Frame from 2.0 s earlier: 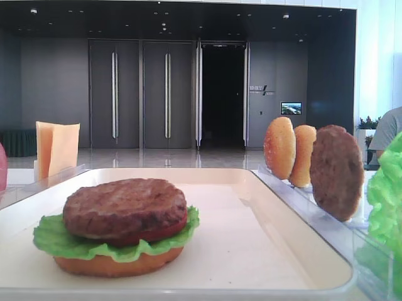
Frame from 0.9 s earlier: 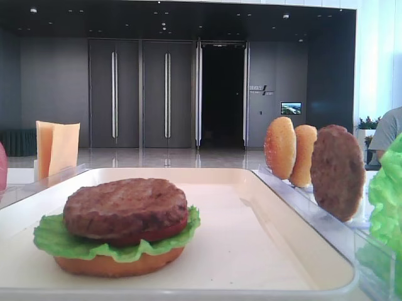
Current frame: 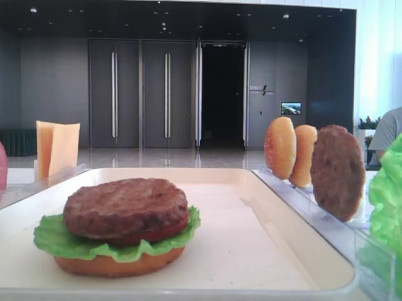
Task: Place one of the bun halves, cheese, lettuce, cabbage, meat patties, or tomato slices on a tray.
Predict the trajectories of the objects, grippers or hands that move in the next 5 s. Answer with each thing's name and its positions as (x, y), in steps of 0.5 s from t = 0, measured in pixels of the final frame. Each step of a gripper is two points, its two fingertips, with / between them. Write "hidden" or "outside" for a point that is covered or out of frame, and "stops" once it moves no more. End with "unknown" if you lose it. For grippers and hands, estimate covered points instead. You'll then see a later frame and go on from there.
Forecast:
robot's left gripper: outside outside outside outside outside/(12, 61) (41, 81)/(67, 77) (56, 94)/(83, 92) (53, 115)/(80, 114) (57, 135)/(85, 134) (56, 155)/(83, 153) (62, 155)/(74, 155)

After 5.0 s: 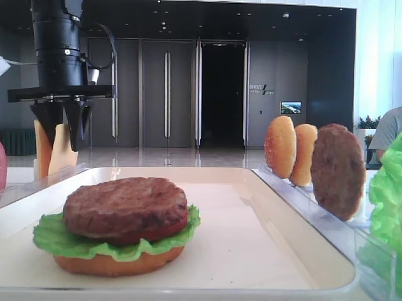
yellow cheese slice: (63, 152) (64, 149) (47, 107) (30, 64) (17, 31) hidden hidden (63, 29) (140, 46) (174, 34) (129, 48)
robot's left gripper: (61, 155)/(76, 154) (66, 151)/(68, 151) (71, 85)/(73, 85) (68, 51)/(71, 50) outside outside outside (58, 17)/(61, 14) (156, 50)/(159, 47) (172, 33)/(174, 29) (128, 39)/(129, 34)

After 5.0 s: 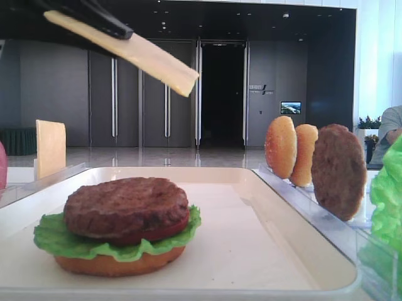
yellow cheese slice: (125, 49) (140, 78) (116, 91) (97, 117) (92, 138) (92, 159) (94, 160) (102, 146) (103, 145) (102, 148) (100, 157)
robot's left gripper: (122, 44)/(124, 40) (137, 74)/(138, 69) (119, 87)/(120, 83) (90, 112)/(92, 108) (90, 134)/(92, 130) (90, 160)/(91, 156) (90, 163)/(91, 158) (99, 146)/(101, 142) (100, 146)/(101, 142) (100, 144)/(101, 140) (99, 148)/(103, 135)

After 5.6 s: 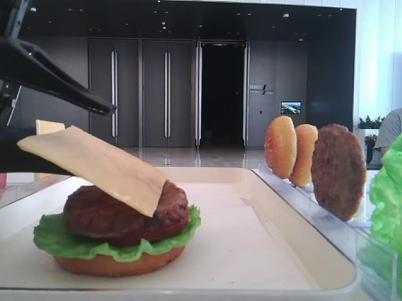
yellow cheese slice: (98, 167) (94, 176) (91, 178) (90, 175) (85, 185) stops
robot's left gripper: (92, 168)/(109, 115) (94, 170)/(119, 100) (66, 182)/(106, 122) (42, 162)/(87, 116) (37, 150)/(80, 108) (66, 108)/(103, 73) outside/(23, 53) outside outside outside outside

